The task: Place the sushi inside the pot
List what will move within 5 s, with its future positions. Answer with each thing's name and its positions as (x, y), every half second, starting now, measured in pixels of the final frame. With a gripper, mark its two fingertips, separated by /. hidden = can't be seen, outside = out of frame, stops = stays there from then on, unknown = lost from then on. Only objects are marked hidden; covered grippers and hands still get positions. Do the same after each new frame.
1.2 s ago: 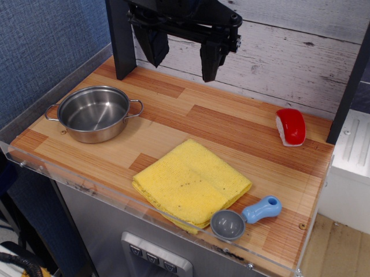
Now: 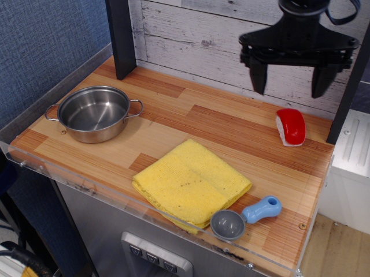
red and white sushi: (291, 127) (291, 127) (291, 127) (291, 127) (291, 127) (297, 119) (290, 93) (226, 72) (147, 72) (104, 72) (92, 93)
black robot gripper: (260, 94)/(316, 98) (269, 110)/(320, 105) (264, 122)/(309, 116) (267, 131)/(310, 126) (274, 136)/(308, 133) (280, 126)/(312, 128) (271, 100)/(307, 105) (210, 78)/(244, 85) (132, 75)/(165, 85) (90, 75)/(119, 83) (80, 96)/(107, 103)

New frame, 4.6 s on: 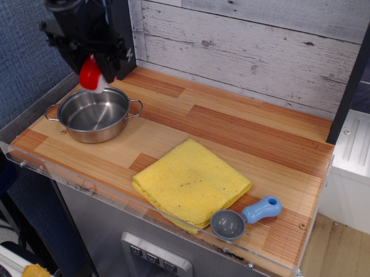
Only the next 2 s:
red and white sushi: (95, 72) (92, 99) (94, 113) (95, 114) (97, 115)
black robot gripper: (81, 74)/(110, 83) (80, 101)/(106, 108) (82, 116)/(108, 123) (79, 108)/(109, 115) (77, 99)/(111, 107)

